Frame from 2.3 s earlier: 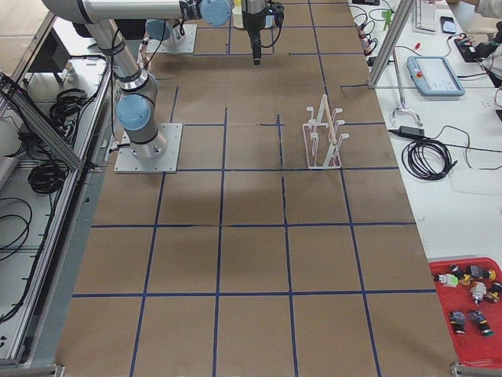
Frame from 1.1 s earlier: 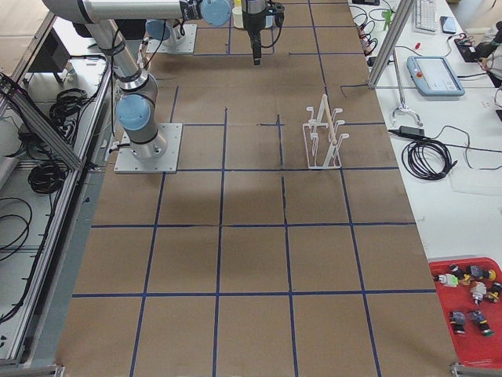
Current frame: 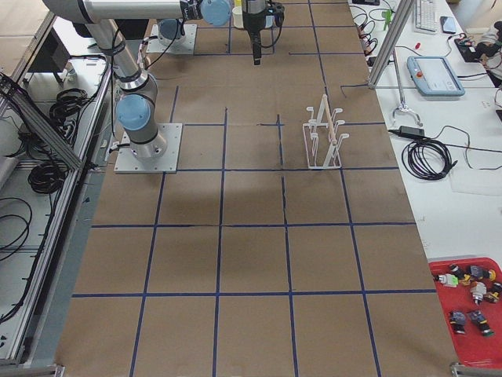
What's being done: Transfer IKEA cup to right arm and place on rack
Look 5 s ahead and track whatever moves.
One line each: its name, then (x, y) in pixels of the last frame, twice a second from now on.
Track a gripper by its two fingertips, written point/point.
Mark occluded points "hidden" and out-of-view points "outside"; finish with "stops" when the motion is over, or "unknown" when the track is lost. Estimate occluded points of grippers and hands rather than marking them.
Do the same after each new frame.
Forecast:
robot's left gripper: outside outside outside (268, 3)/(269, 11) (266, 12)/(267, 19) (263, 15)/(264, 23) (263, 16)/(264, 23) (265, 18)/(265, 18) (271, 2)/(271, 2) outside outside
robot's right gripper: (255, 49)/(257, 65) (255, 50)/(257, 65) (255, 50)/(257, 65) (255, 50)/(257, 66) (255, 50)/(257, 66) (255, 50)/(257, 66) (255, 50)/(257, 66) (255, 51)/(257, 66) (258, 50)/(260, 66) (270, 45)/(272, 61) (279, 24)/(282, 44)

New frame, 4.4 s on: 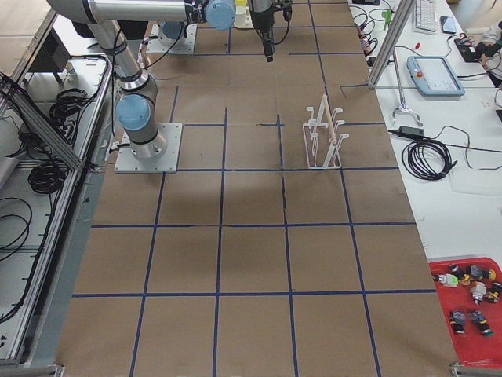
light blue cup: hidden hidden (304, 4) (304, 9) (305, 16) (306, 23) (307, 30) (307, 34) stops
robot's left gripper: outside outside (297, 0)/(297, 0) (305, 13)/(305, 13) (298, 17)/(297, 17) (296, 33)/(295, 33) (301, 37)/(300, 37) stops
robot's right gripper: (268, 46)/(270, 62) (278, 28)/(282, 47) (285, 14)/(283, 37) (296, 11)/(287, 35) (308, 10)/(296, 32) (314, 16)/(302, 36) (311, 33)/(298, 50) (311, 39)/(297, 55) (311, 35)/(298, 52) (309, 32)/(296, 48) (314, 31)/(301, 48)

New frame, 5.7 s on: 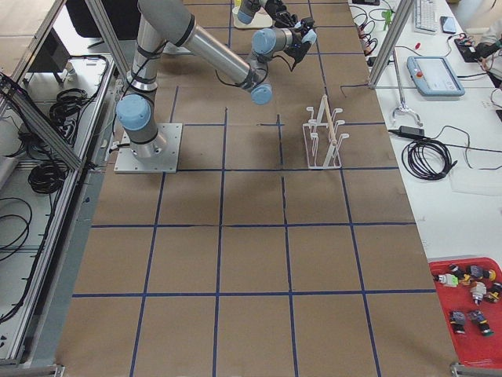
light blue cup: (307, 35) (307, 35) (307, 35) (307, 35) (307, 35) (307, 35) (308, 35) (308, 35) (308, 35) (311, 35) (319, 43)
robot's left gripper: (300, 36)/(299, 36) (300, 36)/(299, 36) (300, 36)/(299, 36) (299, 36)/(299, 36) (300, 36)/(299, 36) (300, 36)/(299, 36) (300, 36)/(299, 36) (302, 35)/(297, 36) (304, 31)/(292, 34) (301, 19)/(289, 21) (298, 7)/(291, 8)
robot's right gripper: (315, 28)/(304, 47) (314, 30)/(303, 48) (313, 31)/(302, 48) (314, 29)/(303, 47) (315, 30)/(303, 48) (315, 31)/(304, 48) (315, 32)/(306, 46) (315, 32)/(307, 44) (315, 32)/(307, 45) (317, 30)/(309, 44) (325, 34)/(321, 50)

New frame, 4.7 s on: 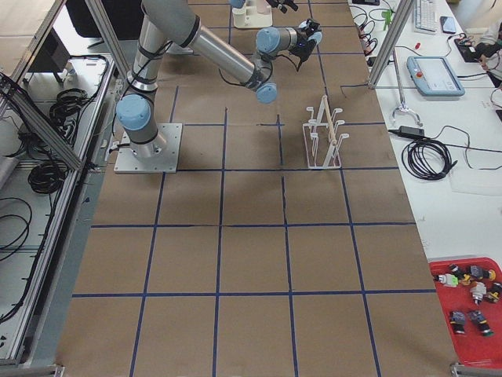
light blue cup: (313, 35) (324, 48) (334, 61) (344, 75) (348, 93) (345, 96) (343, 99) (341, 101) stops
robot's left gripper: (298, 10)/(288, 12) (301, 6)/(296, 8) (304, 5)/(304, 8) (287, 4)/(289, 13) outside outside outside outside outside outside (241, 5)/(241, 13)
robot's right gripper: (321, 32)/(313, 45) (329, 37)/(327, 54) (339, 43)/(343, 58) (349, 65)/(354, 78) (352, 83)/(357, 96) (350, 90)/(354, 103) (346, 93)/(350, 106) (346, 94)/(349, 107) (348, 93)/(352, 106) stops

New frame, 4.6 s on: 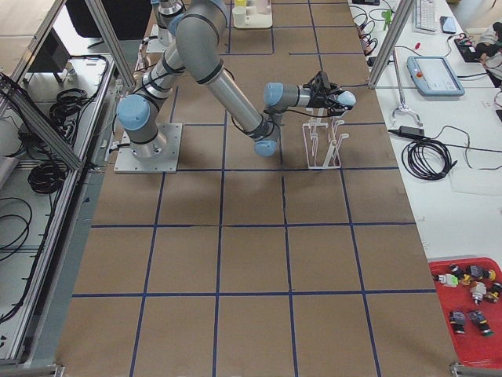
light blue cup: (344, 103) (344, 103) (344, 104) (344, 109) (343, 113) stops
robot's left gripper: outside/(243, 1) (241, 6)/(241, 14) (241, 11)/(241, 20) (240, 15)/(240, 23) (241, 17)/(241, 24) (242, 21)/(242, 23) (244, 16)/(244, 17) outside outside outside outside
robot's right gripper: (349, 94)/(353, 107) (349, 94)/(353, 107) (349, 94)/(353, 107) (347, 91)/(352, 109) (347, 91)/(353, 109) (350, 87)/(356, 105) (354, 79)/(360, 97) (353, 62)/(360, 81) (345, 34)/(348, 57) (335, 16)/(332, 41) (329, 9)/(322, 34)

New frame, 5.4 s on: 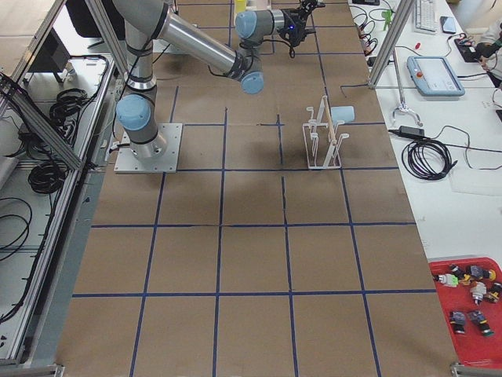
robot's left gripper: outside (310, 17)/(309, 17) (303, 29)/(303, 29) (301, 32)/(301, 32) stops
robot's right gripper: (324, 8)/(316, 31) (317, 6)/(307, 26) (315, 15)/(302, 31) (314, 28)/(300, 42) (311, 31)/(298, 47) (313, 31)/(300, 47) (313, 29)/(300, 45) stops

